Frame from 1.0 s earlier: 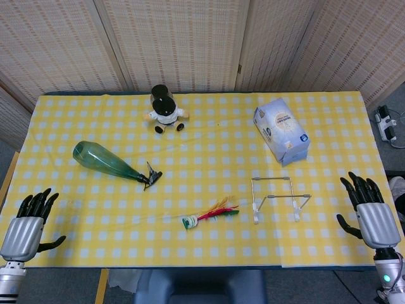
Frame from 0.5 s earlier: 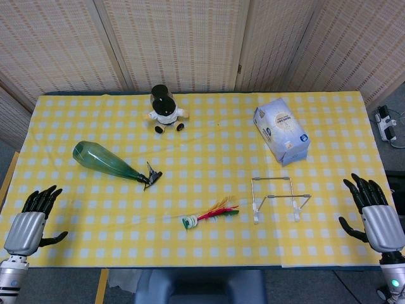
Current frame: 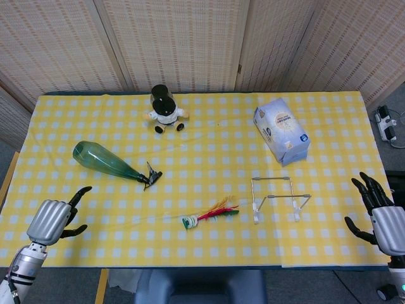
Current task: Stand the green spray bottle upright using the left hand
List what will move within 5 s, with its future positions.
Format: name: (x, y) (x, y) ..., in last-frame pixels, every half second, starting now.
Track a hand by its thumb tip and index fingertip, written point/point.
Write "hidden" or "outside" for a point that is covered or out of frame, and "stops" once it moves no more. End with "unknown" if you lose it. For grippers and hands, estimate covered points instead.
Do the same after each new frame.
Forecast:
green spray bottle: (111, 163) (111, 163) (111, 163) (111, 163) (111, 163) (111, 163) (109, 161) (114, 155) (118, 153) (118, 152) (109, 164)
left hand: (87, 226)/(91, 187) (119, 212)/(130, 181) (126, 201)/(133, 174) (127, 191)/(134, 167) (131, 188)/(139, 166) (136, 185)/(143, 167) (139, 182)/(142, 167) (137, 171)/(137, 154) (131, 168)/(130, 149) (115, 165)/(109, 137) (104, 165)/(97, 138)
right hand: (346, 217)/(352, 179) (346, 219)/(351, 179) (345, 219)/(350, 179) (342, 218)/(346, 179) (343, 220)/(346, 181) (353, 221)/(359, 182) (354, 222)/(360, 183) (350, 226)/(354, 186) (343, 233)/(347, 193) (334, 236)/(335, 195) (333, 230)/(335, 190)

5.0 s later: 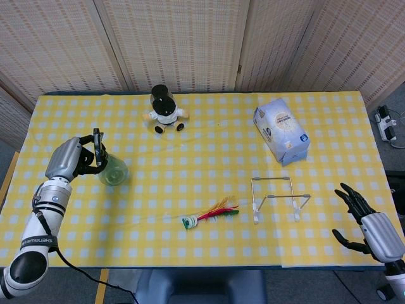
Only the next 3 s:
left hand: (104, 165)/(97, 138) (101, 162)/(94, 138) (98, 158)/(89, 134) (97, 155)/(88, 133) (96, 154)/(90, 133) (87, 155)/(84, 131) (81, 164)/(74, 134)
right hand: (333, 230)/(335, 190) (333, 228)/(336, 188) (331, 233)/(331, 193) (330, 235)/(328, 195) (331, 235)/(330, 195) (332, 235)/(331, 196) (334, 236)/(334, 195)

